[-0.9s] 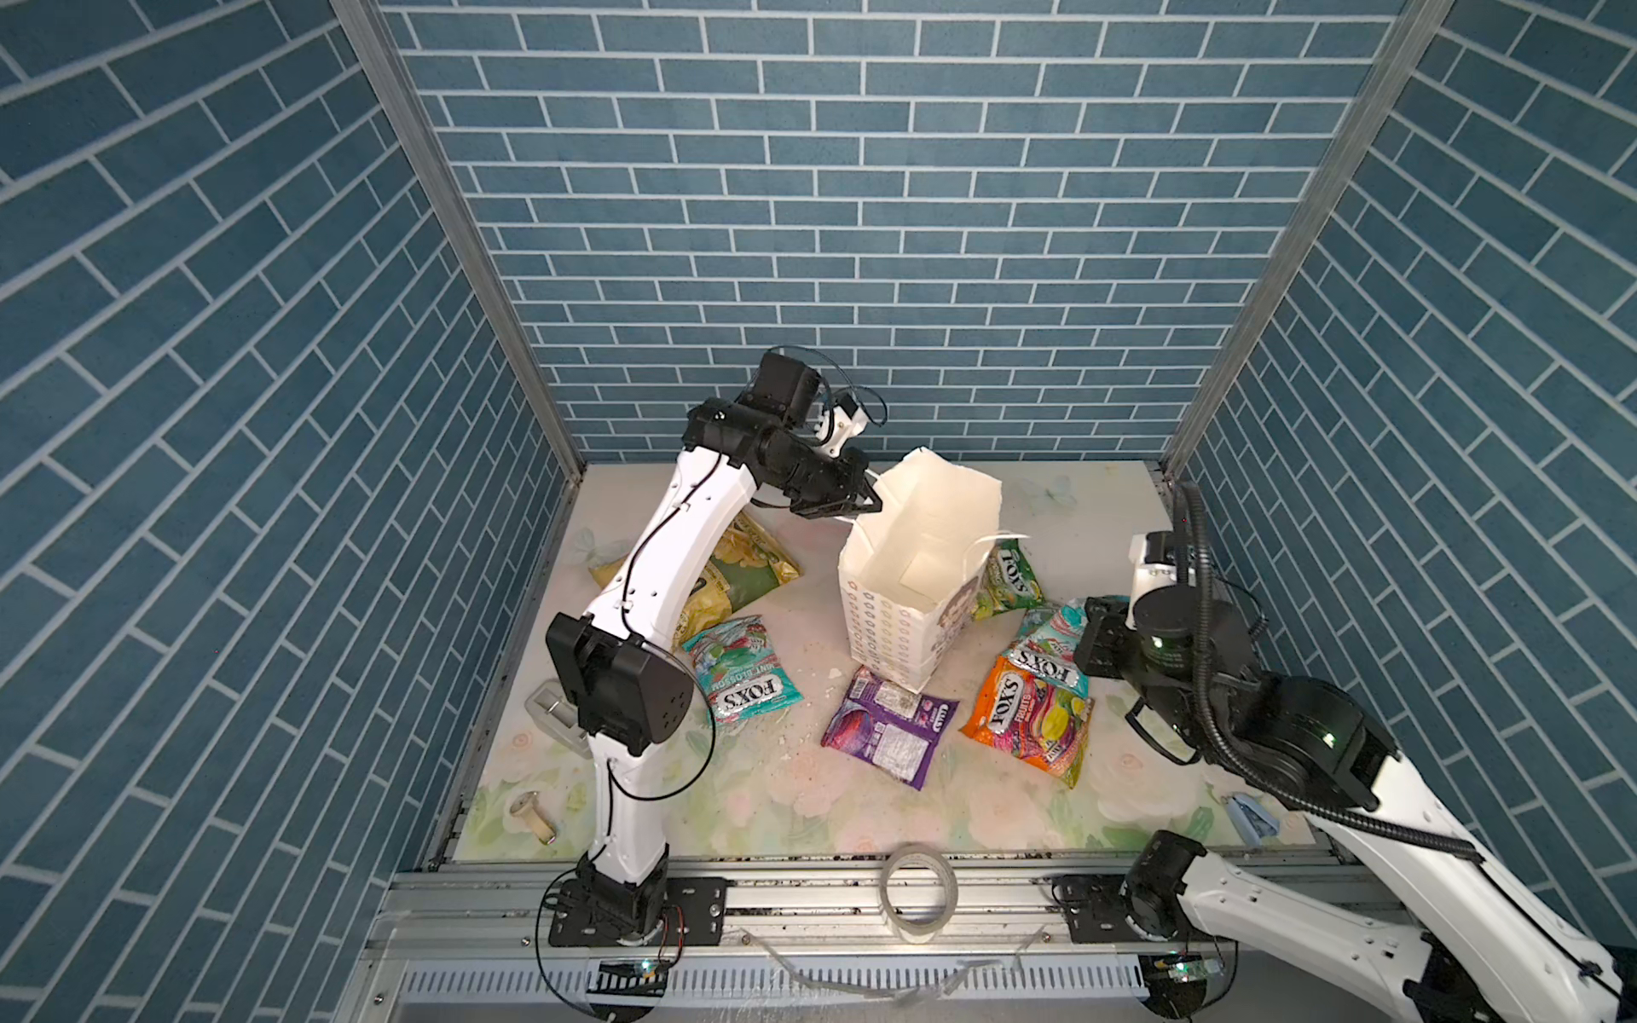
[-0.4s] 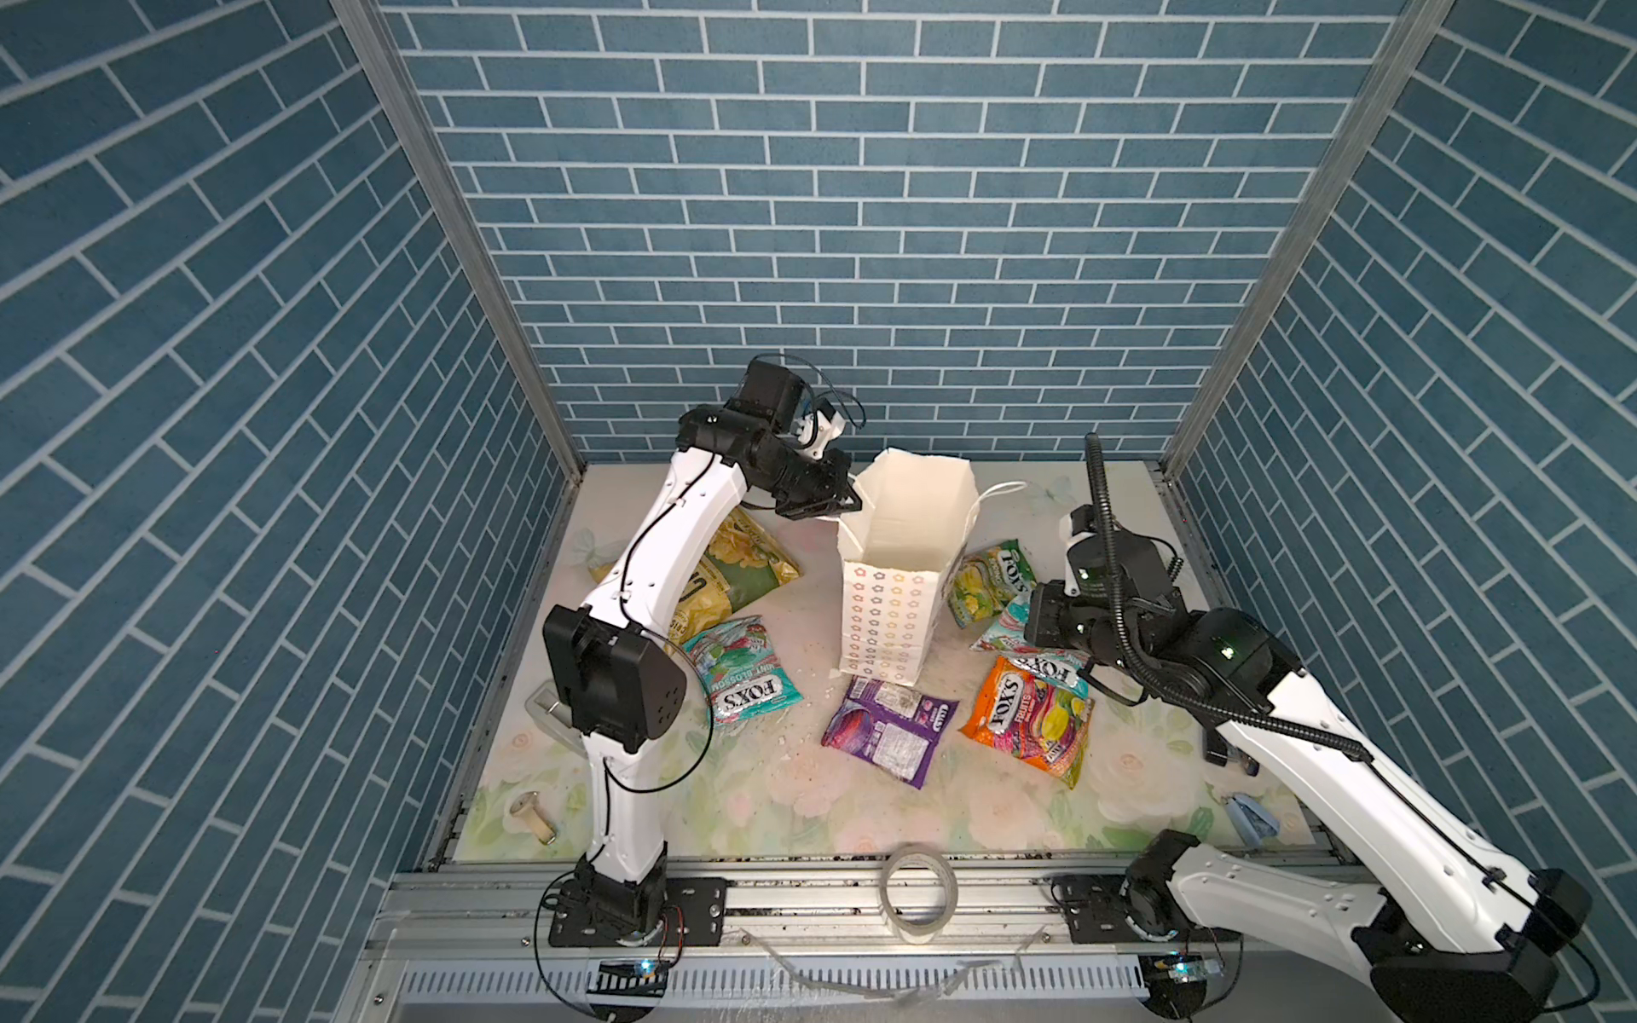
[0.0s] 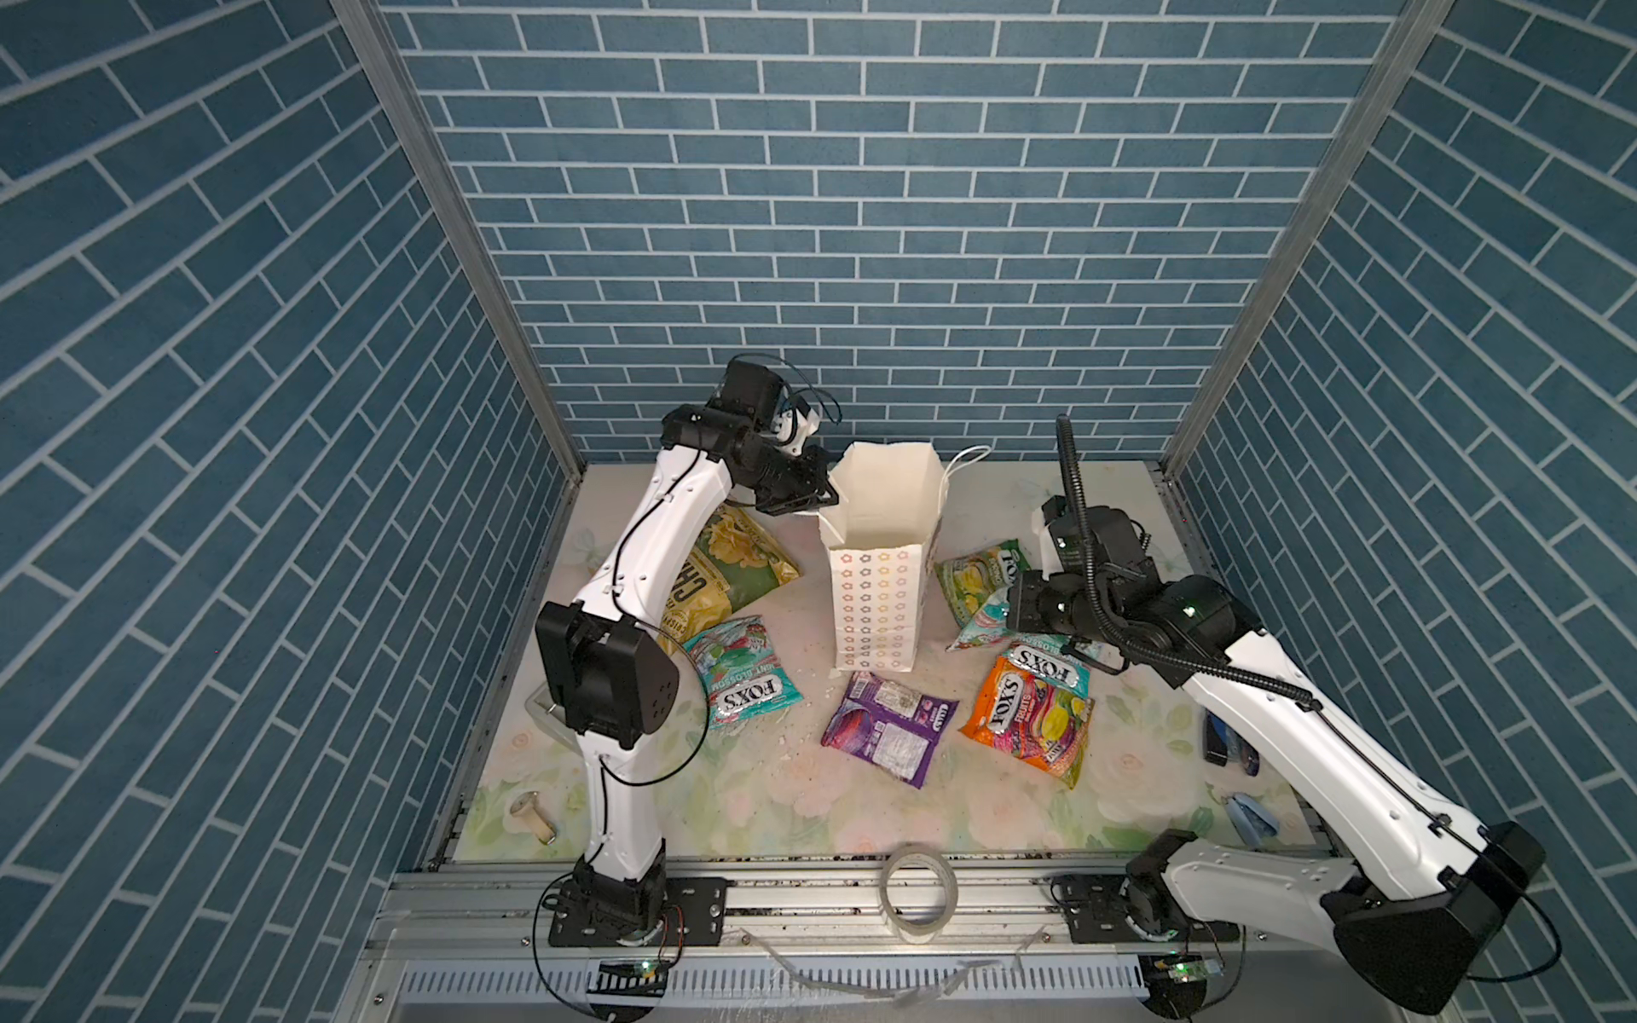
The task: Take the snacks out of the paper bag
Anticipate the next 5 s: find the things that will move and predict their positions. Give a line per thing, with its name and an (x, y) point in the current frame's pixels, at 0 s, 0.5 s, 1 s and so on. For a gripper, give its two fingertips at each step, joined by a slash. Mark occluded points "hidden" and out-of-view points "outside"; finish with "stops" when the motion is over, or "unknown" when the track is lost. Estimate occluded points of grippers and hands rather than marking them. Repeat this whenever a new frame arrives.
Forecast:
white paper bag: (880, 555) (873, 550) (875, 551) (874, 547) (862, 543) (839, 537) stops
teal Fox's candy packet: (1003, 621) (984, 637) (972, 648) (958, 649) (939, 648) stops
robot's left gripper: (837, 499)/(837, 499) (824, 496)/(824, 496) (823, 499)/(828, 497) (816, 492)/(832, 486) (815, 472)/(834, 466) (816, 440)/(836, 436) (726, 486)/(761, 485) (655, 583)/(699, 576) (636, 603)/(699, 598) (633, 622)/(694, 618) (643, 601)/(705, 602)
robot's right gripper: (1011, 594)/(1011, 594) (990, 609)/(990, 609) (972, 630)/(972, 630) (947, 624)/(947, 624) (927, 615)/(938, 617) (949, 615)/(960, 617) (1017, 600)/(1032, 604) (1104, 609)/(1136, 621) (1109, 625)/(1140, 638) (1121, 619)/(1156, 634) (1131, 616)/(1164, 631)

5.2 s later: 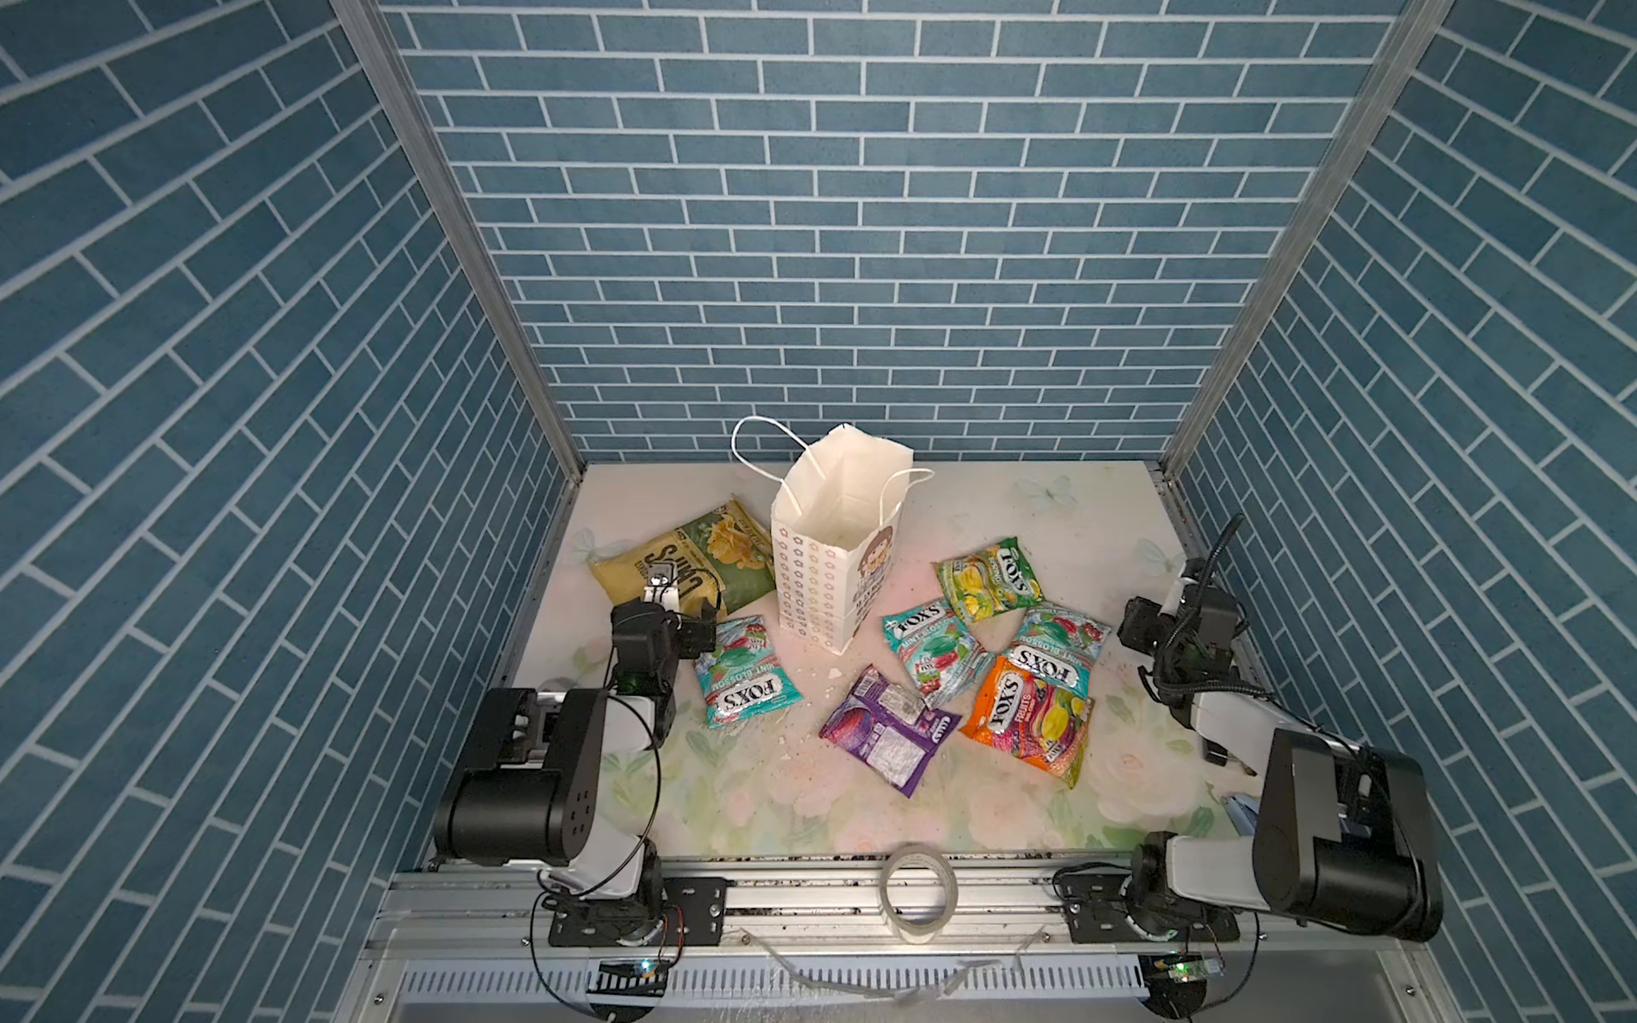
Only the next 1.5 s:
robot's right gripper: (1130, 604)/(1162, 617) (1108, 616)/(1137, 622) (1091, 596)/(1148, 606) (1084, 598)/(1142, 604)

